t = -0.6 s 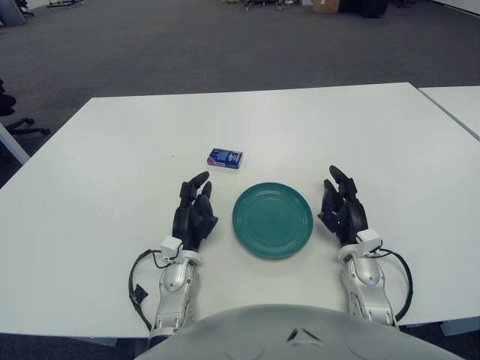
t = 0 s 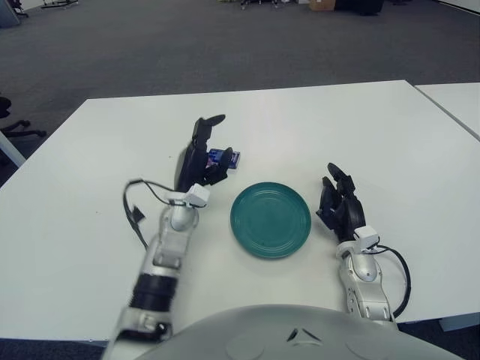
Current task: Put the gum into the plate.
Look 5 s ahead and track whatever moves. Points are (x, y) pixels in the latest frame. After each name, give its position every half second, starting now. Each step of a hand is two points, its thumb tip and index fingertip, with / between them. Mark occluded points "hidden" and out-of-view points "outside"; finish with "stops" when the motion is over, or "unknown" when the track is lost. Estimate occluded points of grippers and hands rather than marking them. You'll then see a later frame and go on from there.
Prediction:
left robot hand: (229, 148)/(224, 116) (224, 150)/(227, 121) (218, 152)/(229, 126) (217, 157)/(229, 134) (221, 166)/(228, 144) (224, 170)/(228, 149) (226, 171)/(229, 150) (227, 172)/(229, 151) (228, 173)/(228, 152) (231, 172)/(228, 154) (237, 167)/(227, 157)
right robot hand: (325, 178)/(329, 164) (325, 178)/(330, 164) (325, 178)/(332, 164) (327, 178)/(333, 164) (328, 178)/(334, 165) (330, 178)/(335, 165) (330, 178)/(336, 165) stops

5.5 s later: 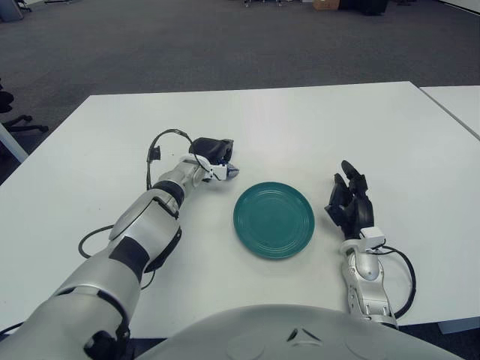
blue gum pack: (223, 164) (231, 147) (239, 130) (249, 141) (259, 156) (267, 175) (276, 195) (293, 218) (286, 219) (281, 220) (281, 220)
left robot hand: (235, 172)/(228, 160) (235, 152)/(237, 139) (234, 131)/(247, 117) (244, 141)/(259, 129) (254, 153)/(272, 143) (262, 170)/(282, 165) (270, 185)/(293, 172) (280, 198)/(311, 166) (276, 200)/(309, 155) (273, 186)/(298, 132) (241, 153)/(244, 127)
right robot hand: (337, 175)/(343, 161) (336, 174)/(342, 161) (335, 174)/(341, 160) (332, 173)/(340, 160) (330, 172)/(339, 160) stops

